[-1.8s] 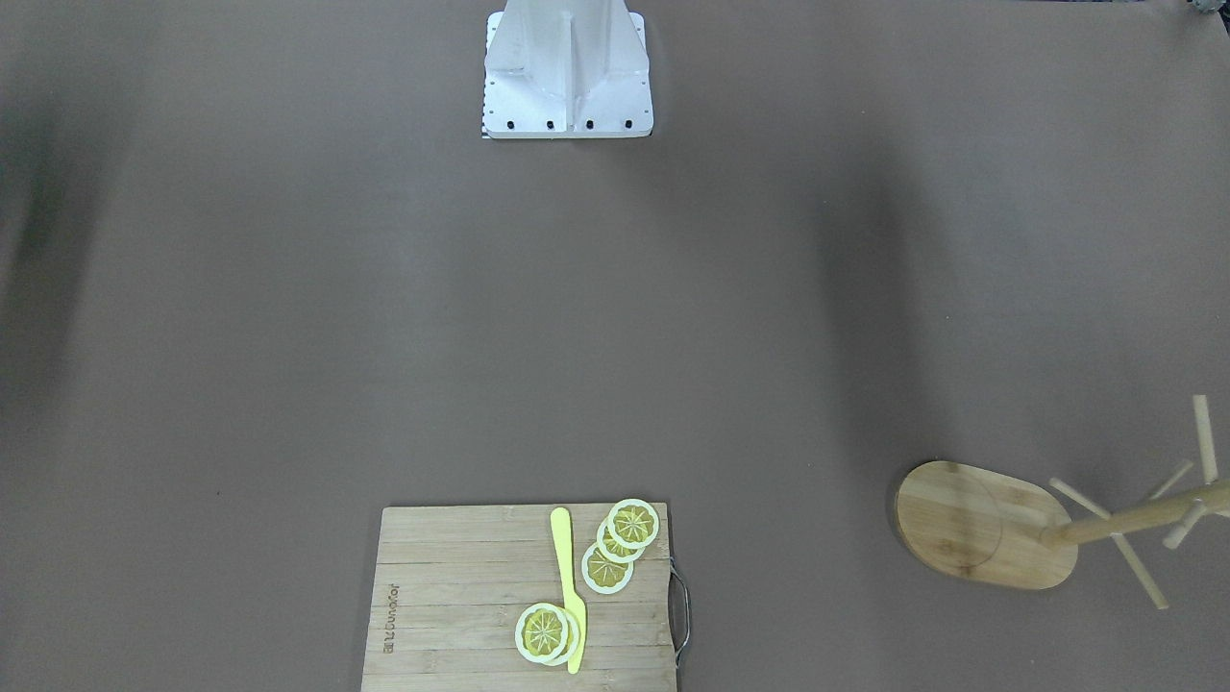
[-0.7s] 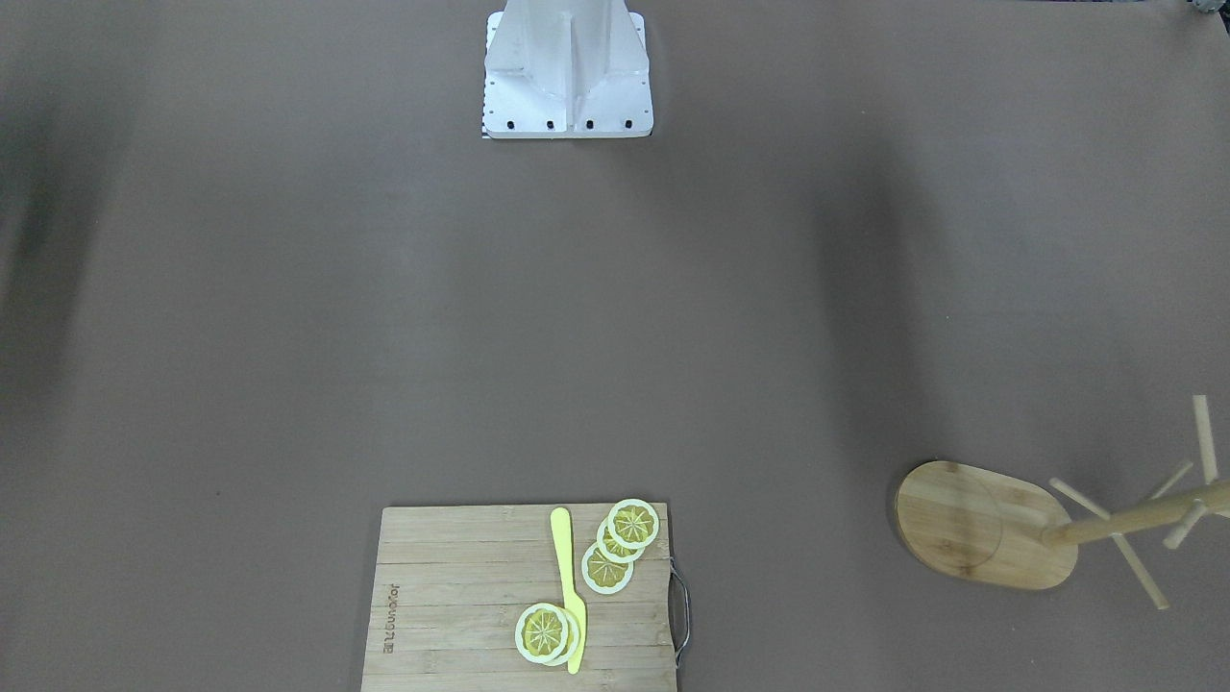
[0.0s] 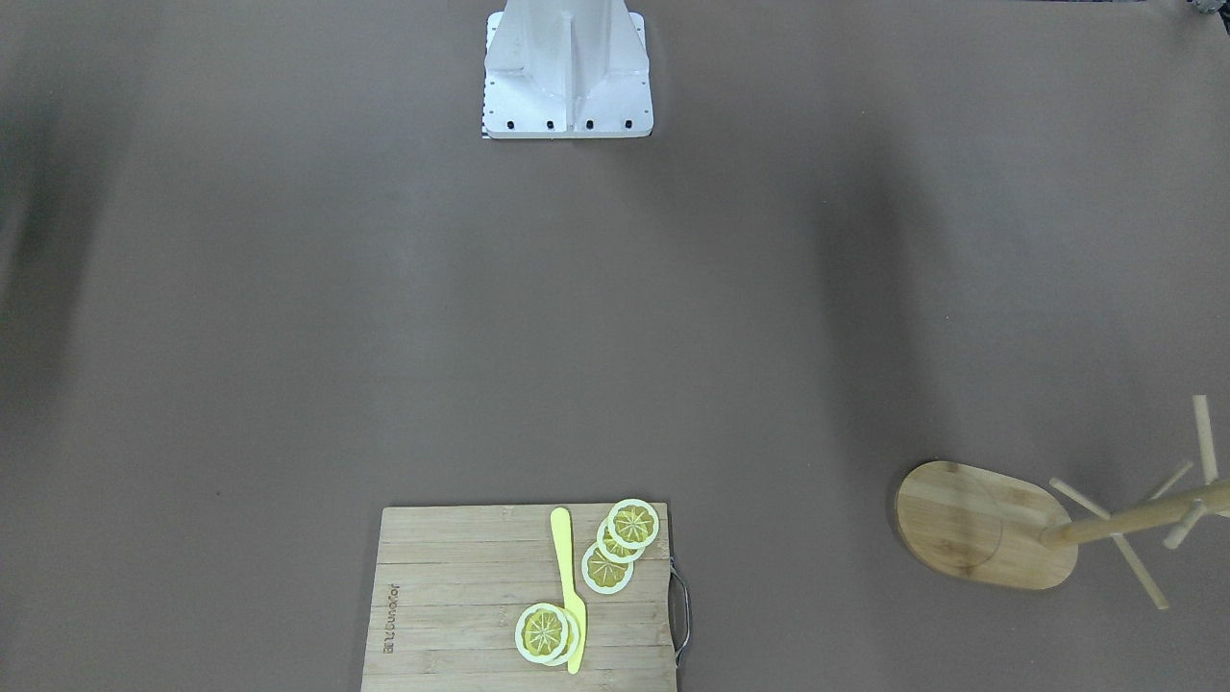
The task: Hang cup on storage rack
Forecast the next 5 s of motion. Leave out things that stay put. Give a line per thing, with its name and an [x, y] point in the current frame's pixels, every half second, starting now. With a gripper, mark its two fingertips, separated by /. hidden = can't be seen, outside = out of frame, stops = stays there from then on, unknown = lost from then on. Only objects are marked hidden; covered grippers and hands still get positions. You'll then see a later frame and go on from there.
robot's right gripper: outside outside outside outside outside outside outside outside outside outside [249, 411]/[245, 414]

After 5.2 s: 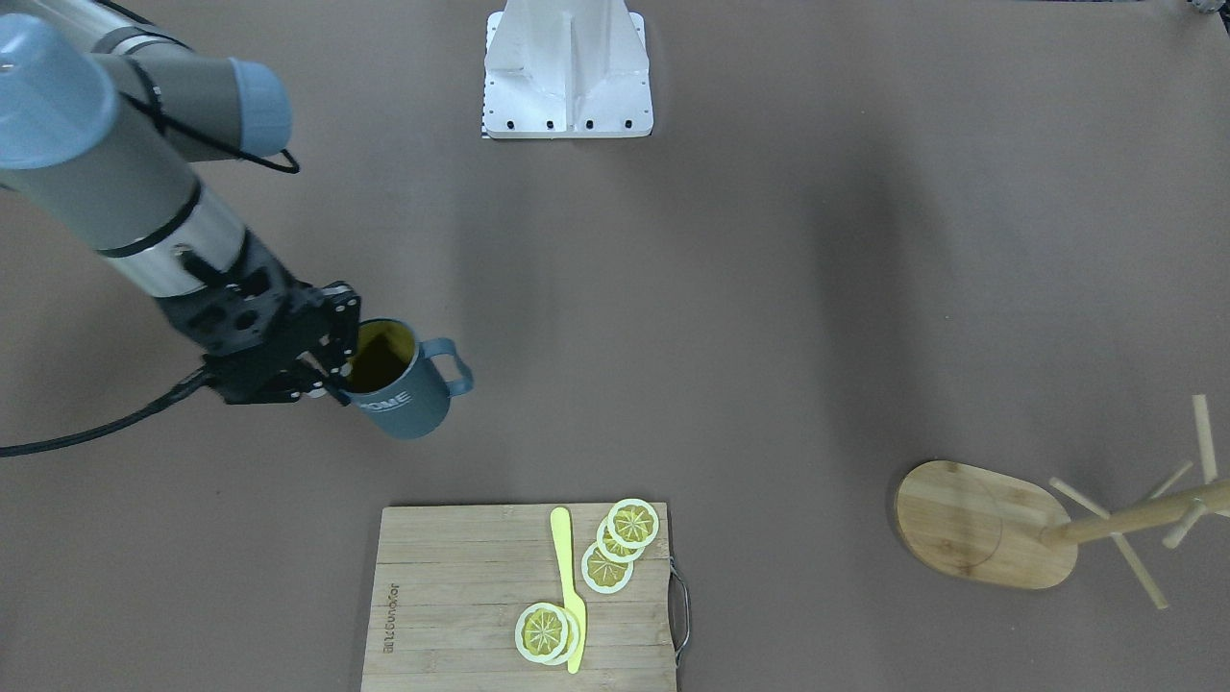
blue mug: [400, 379] [525, 337] [581, 313] [593, 301] [589, 305] [585, 310] stops
robot's left gripper: outside outside outside outside outside outside outside outside outside outside outside/[1146, 178]
robot's right gripper: [347, 397]/[344, 400] [515, 353]/[513, 356] [557, 329]/[556, 332] [571, 314]/[570, 317] [572, 312]/[570, 314] [571, 313]/[570, 316] [579, 302]/[573, 327] [584, 276]/[573, 334] [537, 303]/[513, 369] [374, 371]/[313, 440] [232, 405]/[140, 460]

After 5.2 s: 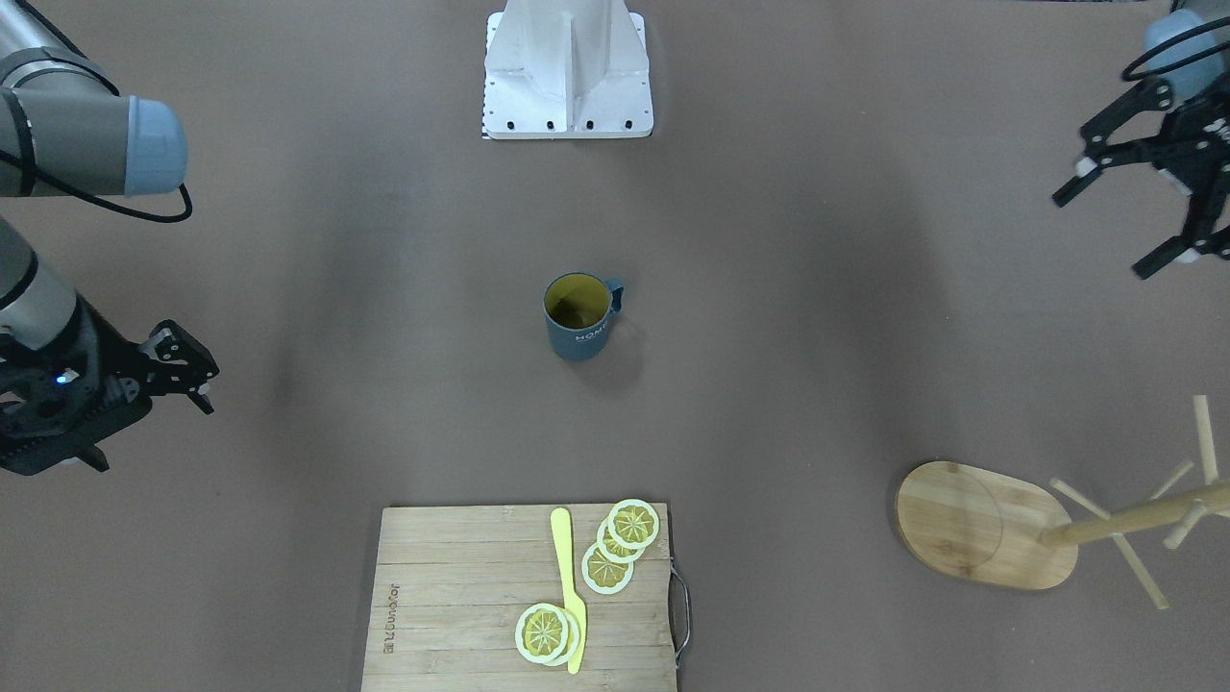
blue mug: [580, 315] [580, 315] [580, 315] [580, 315] [580, 315] [580, 315] [579, 315] [574, 313] [590, 314] [714, 330] [839, 347]
robot's left gripper: [1129, 273]/[1053, 208] [877, 326]/[821, 264] [735, 302]/[692, 241] [658, 292]/[614, 239] [649, 302]/[605, 253] [628, 304]/[588, 257] [607, 290]/[586, 265] [590, 269]/[582, 258] [589, 268]/[579, 255] [660, 286]/[652, 270] [812, 268]/[821, 252]
robot's right gripper: [203, 409]/[107, 460] [160, 413]/[61, 445] [136, 423]/[41, 435] [145, 429]/[53, 434] [158, 427]/[67, 433] [161, 432]/[72, 439] [162, 441]/[74, 448] [164, 442]/[76, 448] [167, 439]/[79, 445] stops

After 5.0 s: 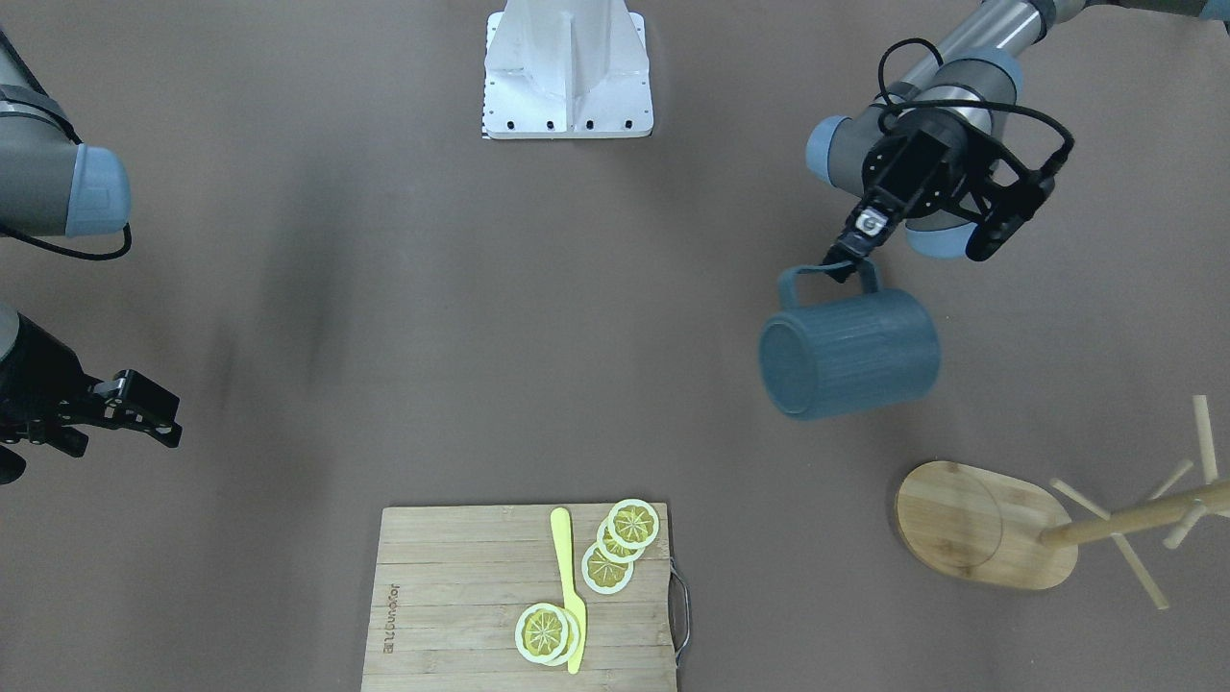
blue mug: [849, 348] [964, 396] [1035, 448] [1099, 500] [1130, 529] [1142, 544] [1154, 559] [1159, 562] [1160, 557] stops
robot's left gripper: [831, 270]/[842, 253] [959, 314]/[980, 302] [1050, 374]/[1074, 363] [1103, 424]/[1127, 414] [1112, 463]/[1135, 455] [1127, 487]/[1150, 479] [1133, 496]/[1156, 489] [1140, 495]/[1162, 488] [1143, 490]/[1165, 484] stops
robot's right gripper: [175, 439]/[87, 448] [198, 439]/[112, 448] [209, 438]/[123, 448] [212, 437]/[127, 447] [216, 436]/[130, 446] [222, 436]/[137, 445] [228, 436]/[143, 445] stops

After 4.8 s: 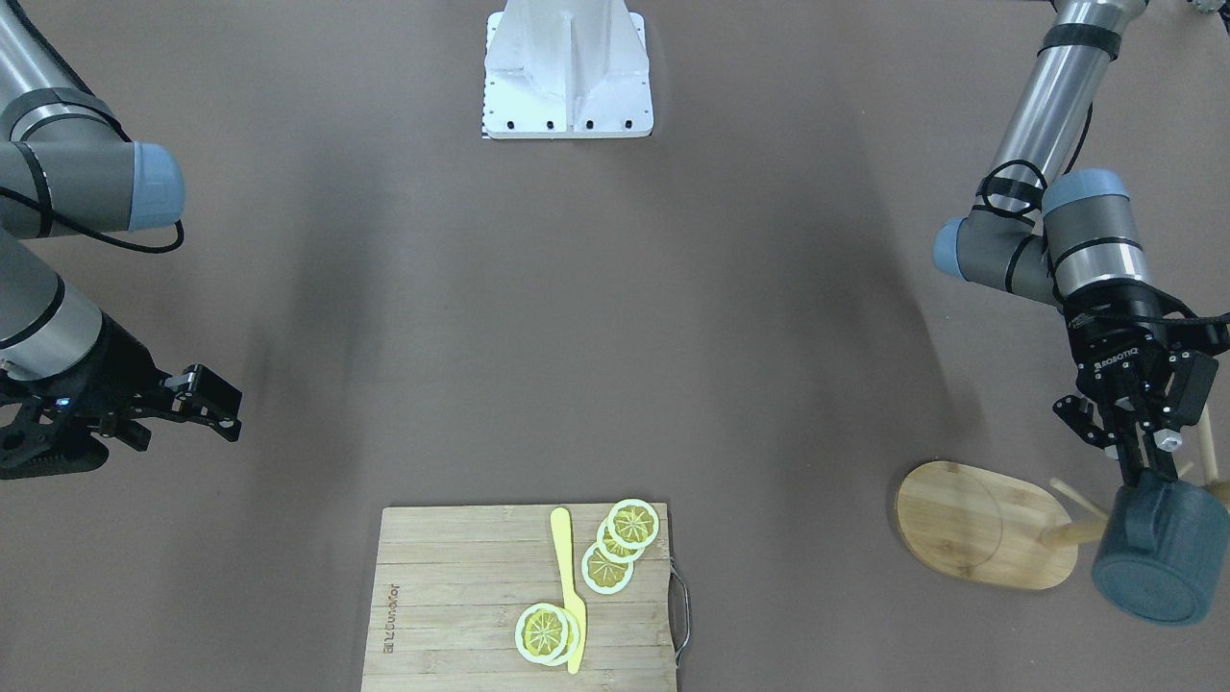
robot's left gripper: [1141, 486]/[1163, 480] [1137, 484]/[1176, 474] [1112, 471]/[1209, 442] [1126, 425]/outside [1152, 356]/outside [1190, 290]/outside outside outside outside outside outside
robot's right gripper: [235, 434]/[150, 443] [236, 434]/[152, 443] [240, 431]/[156, 439] [236, 430]/[153, 438] [173, 428]/[92, 428] [36, 427]/outside outside outside outside stops

